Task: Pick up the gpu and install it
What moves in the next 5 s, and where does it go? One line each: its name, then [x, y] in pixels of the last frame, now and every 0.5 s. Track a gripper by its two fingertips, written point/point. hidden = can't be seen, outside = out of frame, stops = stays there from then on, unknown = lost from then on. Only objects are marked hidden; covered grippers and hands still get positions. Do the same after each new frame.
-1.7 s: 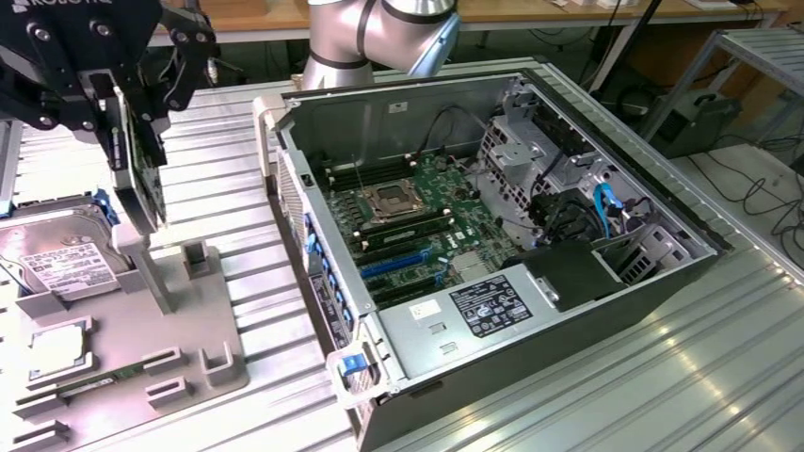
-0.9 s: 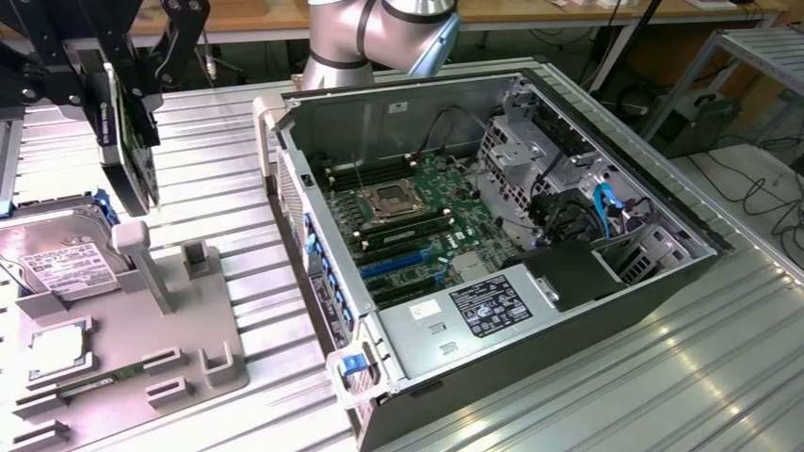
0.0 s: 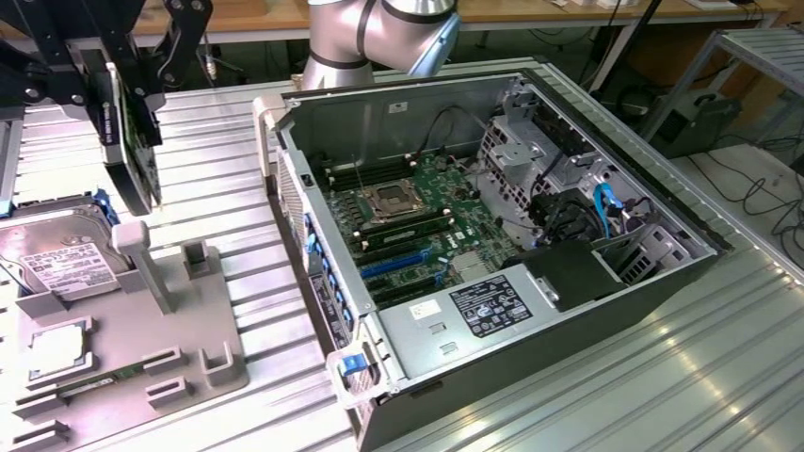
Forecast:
graphics card with fan: [127, 138] [132, 137] [137, 136] [145, 135] [152, 134] [157, 133] [164, 132] [172, 131] [178, 129] [188, 127] [199, 126]
gripper: [151, 141]/[121, 146] [155, 140]/[125, 146] [160, 140]/[130, 145] [165, 139]/[136, 144] [172, 138]/[143, 143] [177, 137]/[149, 142] [183, 136]/[155, 141] [190, 136]/[162, 140] [196, 135]/[168, 140] [204, 134]/[176, 138] [215, 132]/[188, 137]

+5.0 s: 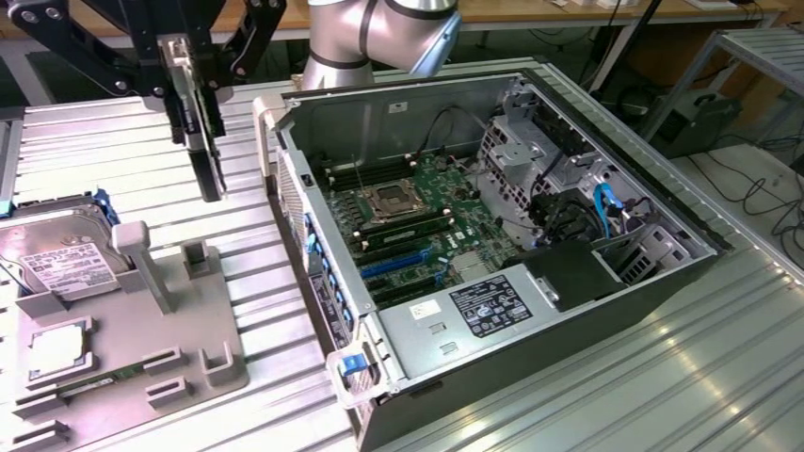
graphics card with fan: [199, 126] [208, 124] [217, 122] [226, 121] [238, 119] [249, 118] [259, 116] [266, 116] [272, 115] [281, 113] [290, 112]
gripper: [215, 132]/[188, 137] [223, 131]/[196, 136] [231, 130]/[205, 134] [242, 128]/[216, 133] [251, 127]/[225, 131] [258, 126]/[233, 131] [267, 125]/[242, 130] [272, 125]/[248, 129] [277, 124]/[252, 129] [288, 123]/[264, 127] [295, 122]/[272, 126]

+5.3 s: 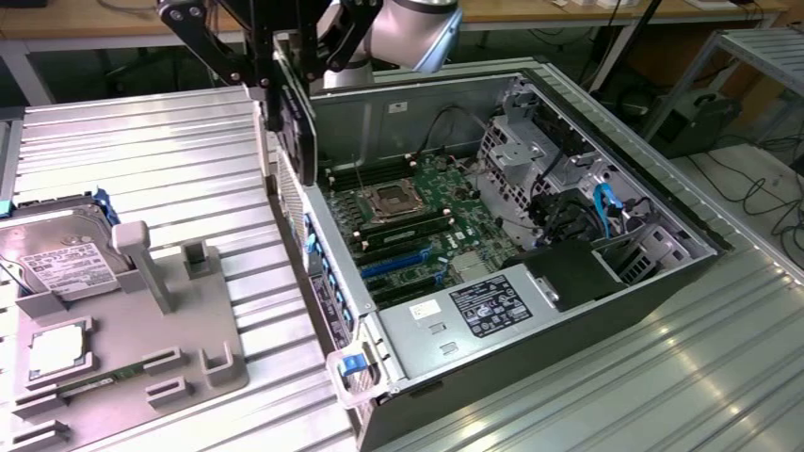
graphics card with fan: [295, 112] [305, 110] [313, 109] [320, 108] [326, 108] [333, 107] [339, 106] [345, 105] [352, 104] [357, 103] [361, 102]
gripper: [301, 121]/[277, 125] [310, 120]/[287, 124] [316, 119]/[293, 123] [322, 118]/[299, 122] [327, 117]/[305, 121] [333, 117]/[311, 120] [340, 116]/[318, 119] [349, 114]/[328, 118] [354, 114]/[333, 117] stops

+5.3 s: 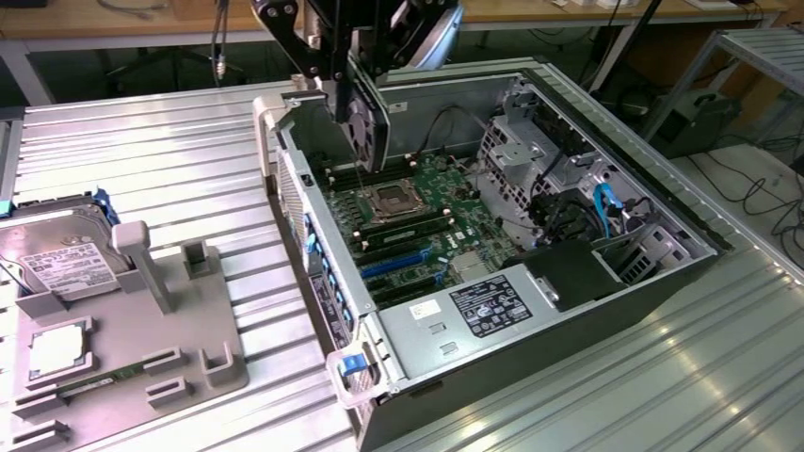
graphics card with fan: [363, 102] [368, 102] [372, 101] [376, 100] [380, 99] [385, 99] [390, 98] [395, 97] [401, 97] [411, 96] [421, 94]
gripper: [362, 113]/[341, 117] [366, 113]/[345, 116] [368, 113]/[348, 116] [373, 112]/[353, 116] [376, 112]/[356, 115] [379, 111]/[359, 115] [384, 111]/[364, 114] [389, 110]/[369, 113] [394, 109]/[375, 113] [399, 108]/[380, 112] [412, 107]/[393, 110]

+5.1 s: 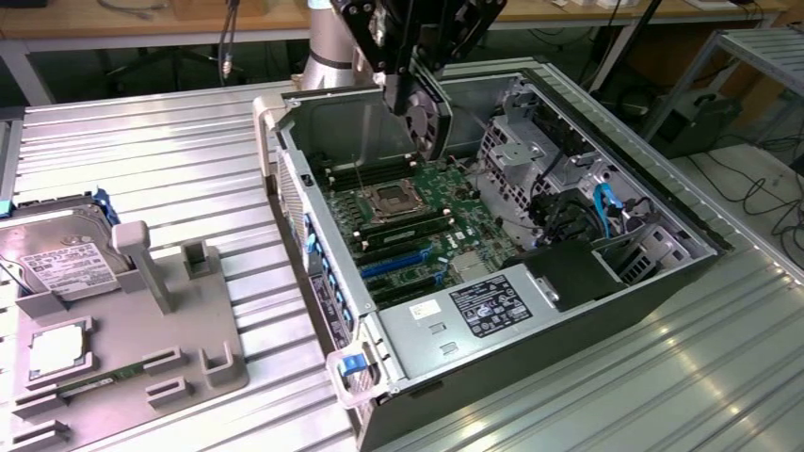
graphics card with fan: [423, 94] [434, 92] [443, 91] [451, 90] [457, 90] [463, 89] [469, 88] [478, 87] [489, 85] [498, 84] [502, 84]
gripper: [414, 106]/[396, 109] [426, 105]/[407, 108] [434, 103]/[416, 107] [441, 102]/[424, 105] [449, 101]/[432, 104] [456, 100]/[439, 103] [463, 99]/[446, 102] [470, 98]/[453, 101] [482, 97]/[465, 100] [495, 96]/[479, 99] [506, 95]/[490, 98]

